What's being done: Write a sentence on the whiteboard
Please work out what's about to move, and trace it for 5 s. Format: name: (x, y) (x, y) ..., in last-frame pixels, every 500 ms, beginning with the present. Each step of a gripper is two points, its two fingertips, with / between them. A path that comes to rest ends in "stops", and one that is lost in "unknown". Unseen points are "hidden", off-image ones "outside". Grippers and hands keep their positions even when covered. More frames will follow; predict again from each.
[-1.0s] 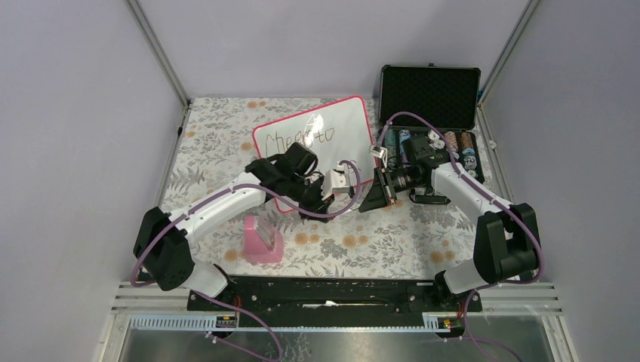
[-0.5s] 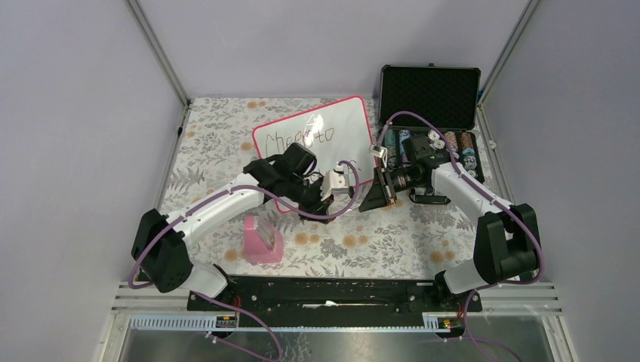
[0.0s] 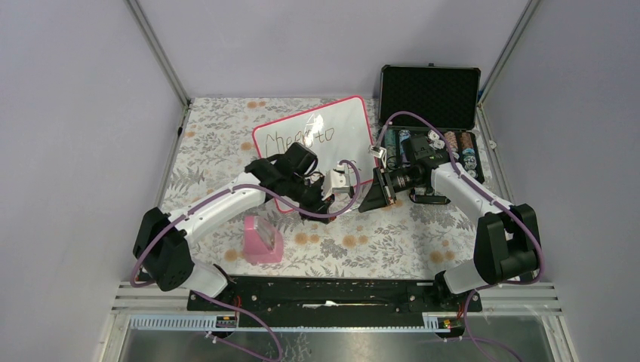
white marker with red-brown cap: (353, 209) (351, 210) (350, 211) (349, 212) (347, 211) (347, 199) (351, 161) (343, 150) (337, 155) (336, 161) (335, 165)
robot's left gripper: (329, 219)/(329, 222) (329, 219)/(329, 222) (329, 219)/(329, 222) (329, 221)/(329, 224) (327, 223)/(327, 225) (325, 217)/(326, 220) (312, 157)/(317, 167) (316, 155)/(314, 158) (318, 160)/(315, 163) (319, 166)/(318, 166) (317, 171)/(317, 171)
robot's right gripper: (359, 210)/(359, 209) (358, 211)/(358, 211) (356, 213)/(356, 213) (352, 214)/(352, 214) (345, 218)/(345, 218) (341, 214)/(341, 213) (354, 164)/(354, 163) (346, 151)/(346, 151) (340, 158)/(340, 157) (337, 163)/(337, 163) (334, 169)/(334, 168)

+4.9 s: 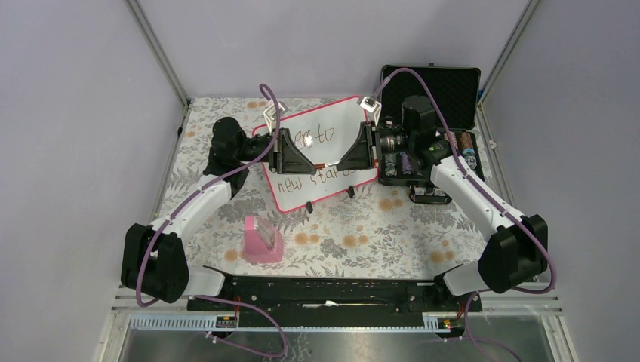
white marker with red-brown cap: (335, 164) (334, 168) (334, 179) (336, 195) (337, 201) (334, 208) (332, 215) (330, 237) (332, 246) stops
robot's left gripper: (318, 169)/(317, 170) (316, 175)/(315, 175) (310, 146)/(314, 157) (332, 186)/(335, 198) (338, 198)/(338, 203) (350, 190)/(350, 192) (326, 223)/(327, 224) (325, 241)/(325, 243) (326, 247)/(327, 256) (329, 201)/(338, 226) (225, 102)/(248, 108)
robot's right gripper: (335, 168)/(335, 167) (332, 172)/(332, 172) (339, 183)/(339, 183) (343, 196)/(343, 196) (344, 199)/(344, 199) (358, 188)/(358, 188) (376, 187)/(384, 181) (385, 179)/(398, 175) (385, 178)/(398, 173) (386, 173)/(399, 168) (410, 123)/(428, 118)

